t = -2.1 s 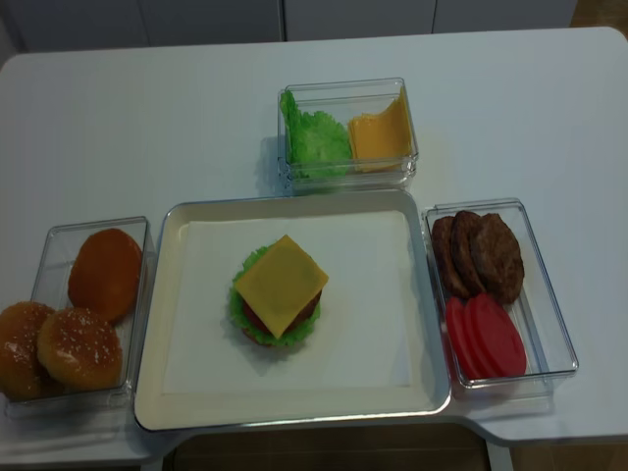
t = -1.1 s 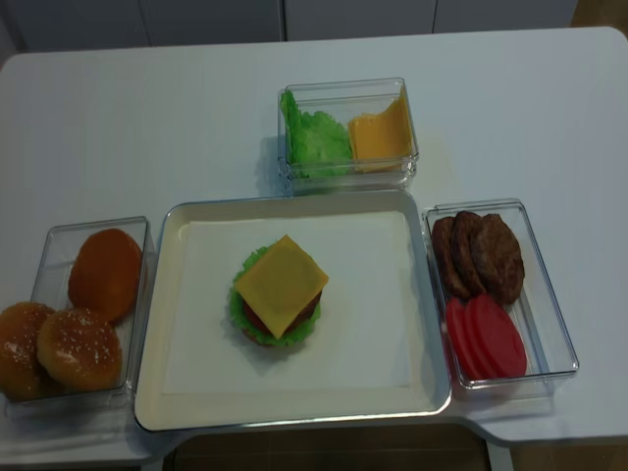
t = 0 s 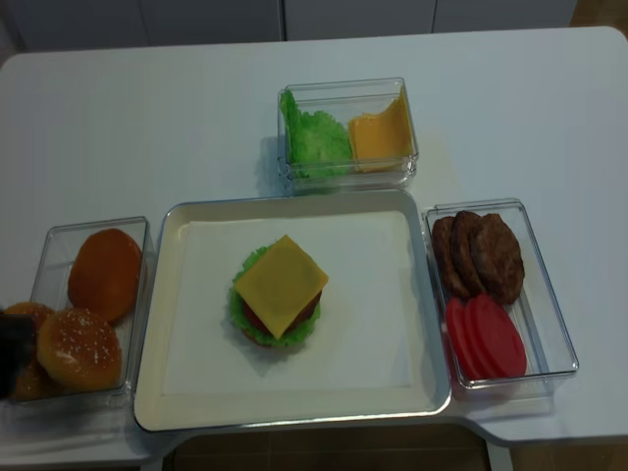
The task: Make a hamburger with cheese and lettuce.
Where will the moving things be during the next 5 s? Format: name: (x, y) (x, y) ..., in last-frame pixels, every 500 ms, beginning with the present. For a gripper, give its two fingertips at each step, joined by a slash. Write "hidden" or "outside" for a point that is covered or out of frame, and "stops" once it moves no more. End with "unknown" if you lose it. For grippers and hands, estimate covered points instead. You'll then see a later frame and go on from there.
sesame top bun: (28, 350) (28, 350) (28, 350) (28, 350) (28, 350) (28, 350) (29, 348) (24, 345) (25, 322) (34, 269) (58, 183)
black robot gripper: (33, 332)/(15, 378) (40, 287)/(14, 307) (20, 311)/(2, 333) (15, 321)/(0, 343) (27, 329)/(9, 348) (34, 322)/(14, 344) (31, 326)/(14, 343) (26, 321)/(10, 339) (25, 298)/(9, 315) (30, 248)/(13, 264) (44, 166)/(28, 183)

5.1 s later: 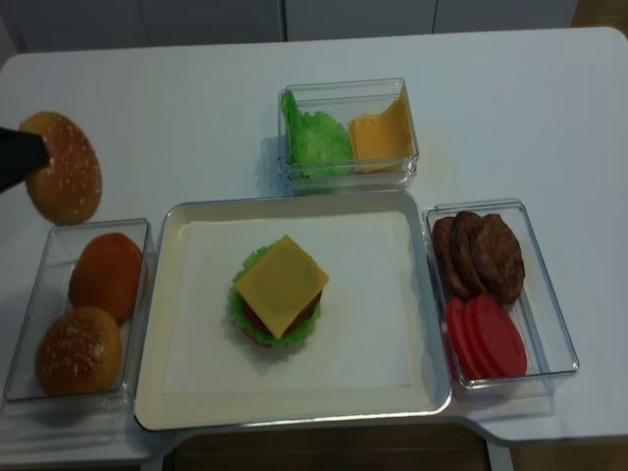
sesame top bun: (62, 168) (138, 185) (214, 201) (289, 218) (292, 231) (292, 243) (292, 253) (280, 232) (273, 239) (279, 250) (284, 258)
black robot gripper: (47, 151)/(31, 169) (123, 165)/(108, 183) (199, 180)/(184, 197) (276, 194)/(261, 211) (279, 205)/(264, 222) (279, 216)/(264, 233) (279, 226)/(265, 243) (264, 206)/(251, 223) (258, 211)/(245, 228) (265, 222)/(250, 239) (270, 229)/(256, 246)

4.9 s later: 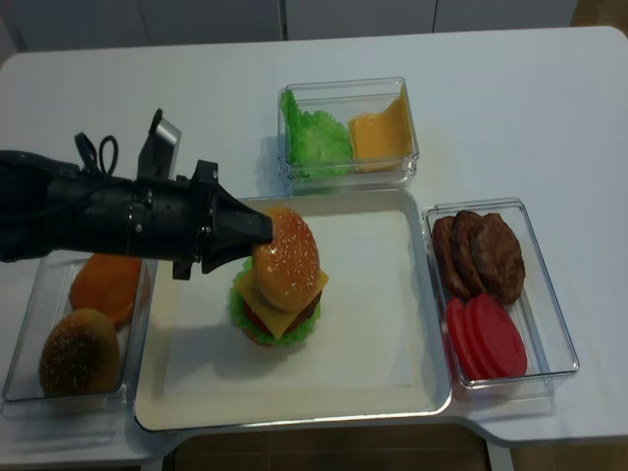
sesame top bun: (286, 258) (278, 257) (277, 257) (277, 257) (277, 255) (281, 257) (284, 261) (280, 264) (280, 266) (280, 269) (279, 271)
black robot gripper: (272, 230)/(257, 246) (264, 228)/(250, 245) (262, 228)/(248, 244) (262, 228)/(248, 244) (262, 226)/(248, 243) (268, 228)/(253, 246) (270, 232)/(255, 249) (267, 234)/(252, 251) (267, 236)/(252, 254) (267, 240)/(251, 258) (266, 242)/(250, 261)

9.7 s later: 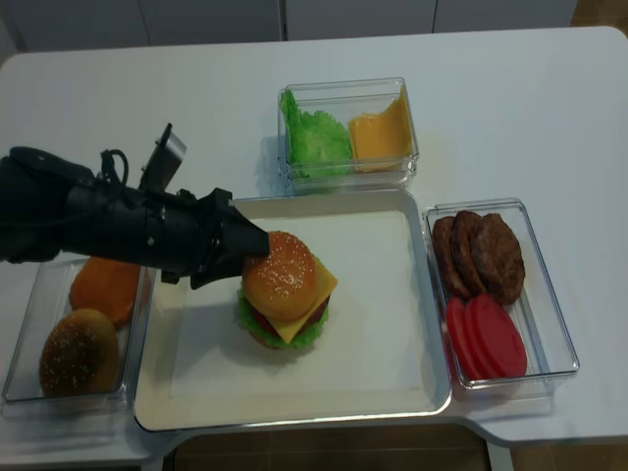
black robot gripper: (268, 245)/(247, 267) (272, 249)/(251, 270) (275, 251)/(252, 273) (276, 249)/(251, 274) (271, 237)/(244, 262) (262, 216)/(232, 241) (253, 195)/(220, 220) (226, 192)/(187, 210) (165, 211)/(125, 217) (95, 259)/(64, 268) (65, 299)/(41, 319)

